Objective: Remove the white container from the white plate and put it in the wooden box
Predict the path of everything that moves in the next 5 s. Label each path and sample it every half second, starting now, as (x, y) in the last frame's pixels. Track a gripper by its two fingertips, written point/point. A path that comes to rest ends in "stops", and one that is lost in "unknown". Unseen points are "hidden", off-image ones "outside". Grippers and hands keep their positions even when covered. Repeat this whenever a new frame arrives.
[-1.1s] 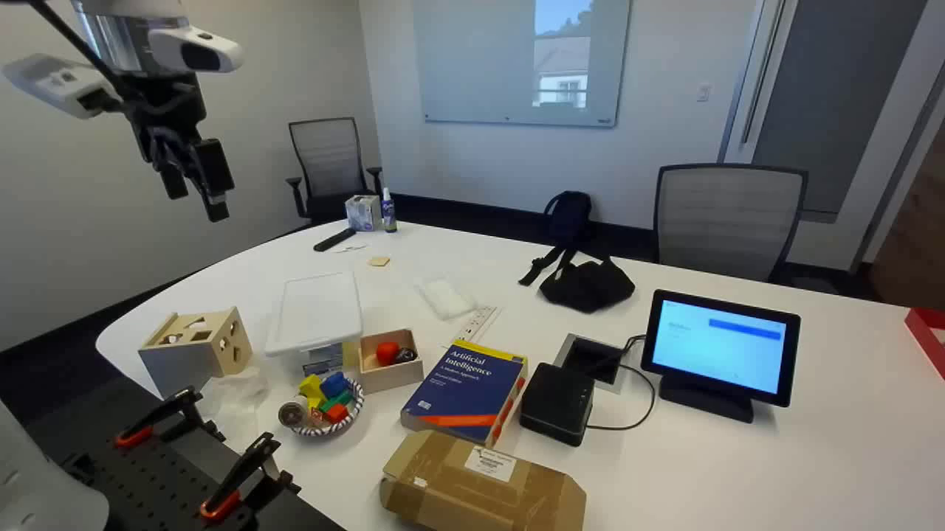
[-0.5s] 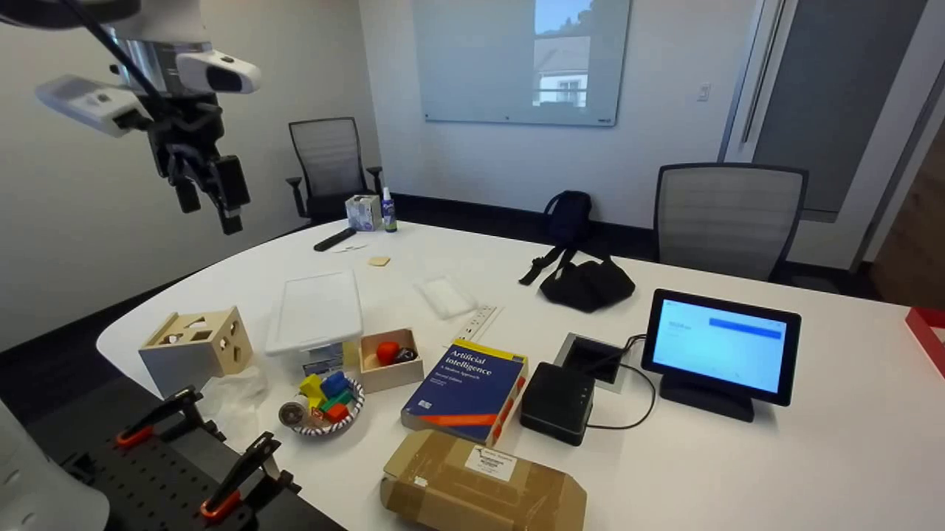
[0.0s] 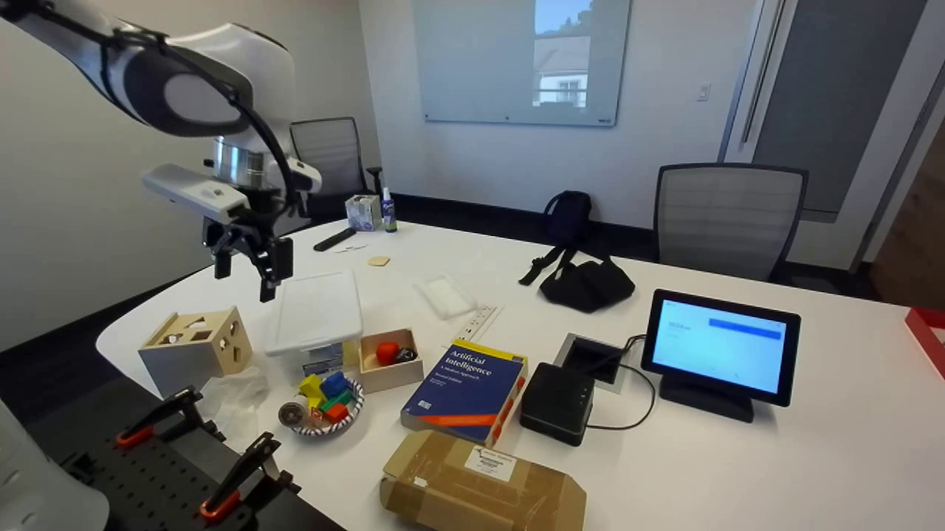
small white container: (295, 413) (295, 413) (295, 413) (295, 413) (295, 413) (298, 409) (301, 402) (305, 392) (326, 368) (348, 345) (371, 327)
gripper: (268, 297)/(226, 277) (276, 351)/(237, 327) (292, 381)/(255, 358) (307, 394)/(271, 371) (311, 413)/(276, 390) (319, 421)/(284, 399) (310, 423)/(293, 412) (304, 413)/(302, 412) (301, 390)/(299, 389) (341, 363)/(339, 361) (375, 344)/(373, 343)

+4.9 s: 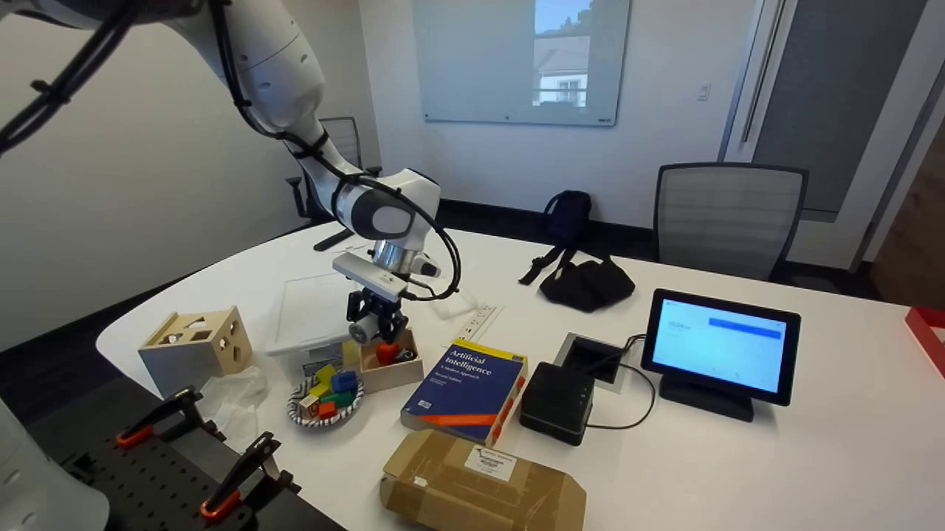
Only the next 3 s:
small white container: (365, 329) (384, 323) (384, 329) (384, 362) stops
gripper: (368, 347)/(365, 346) (386, 340)/(384, 339) (387, 343)/(380, 339) (399, 346)/(374, 332) (403, 342)/(371, 325) (382, 321)/(348, 304) (345, 305)/(307, 289)

